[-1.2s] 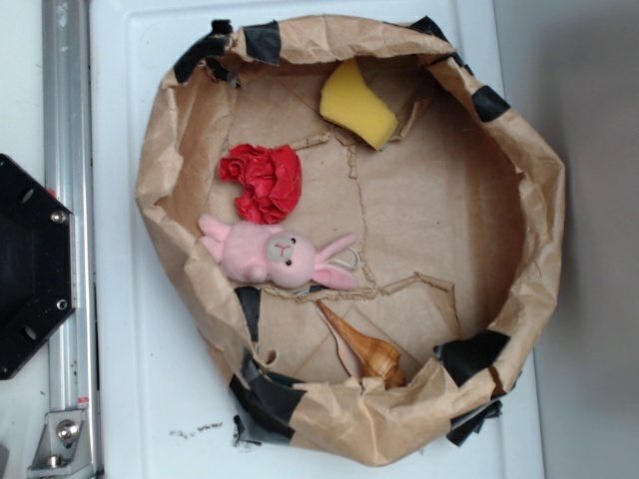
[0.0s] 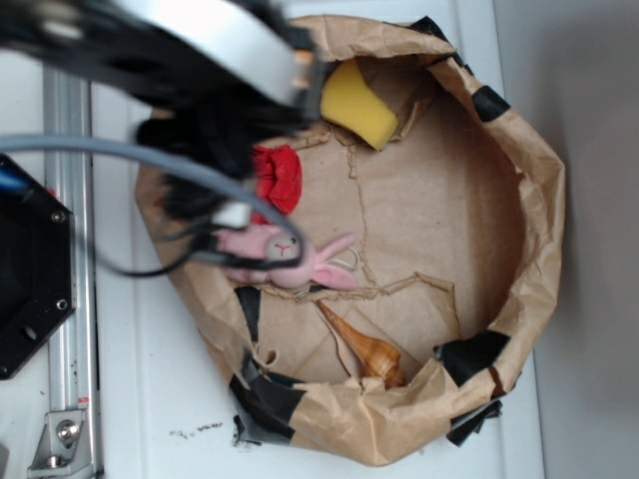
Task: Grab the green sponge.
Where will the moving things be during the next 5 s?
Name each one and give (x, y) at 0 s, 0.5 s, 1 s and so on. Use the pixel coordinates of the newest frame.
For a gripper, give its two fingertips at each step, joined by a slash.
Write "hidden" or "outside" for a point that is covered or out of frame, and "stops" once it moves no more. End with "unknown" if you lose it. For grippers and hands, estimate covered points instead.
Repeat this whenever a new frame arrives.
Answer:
red crumpled paper: (263, 183) (263, 183) (263, 183) (263, 183) (263, 183) (263, 183) (260, 182) (254, 180) (250, 180) hidden hidden
brown paper bag bin: (351, 239) (351, 239) (351, 239) (351, 239) (348, 236) (344, 232) (341, 231) (342, 231) (346, 233) (349, 236) (351, 237)
black robot gripper: (195, 125)/(255, 150) (258, 135)/(326, 151) (272, 135)/(341, 143) (285, 135)/(349, 161) (307, 115)/(368, 149) (324, 95)/(385, 129) (325, 93)/(376, 122) (329, 97)/(363, 115) (349, 128)/(383, 144) (387, 198)/(421, 210) (409, 239)/(444, 249)

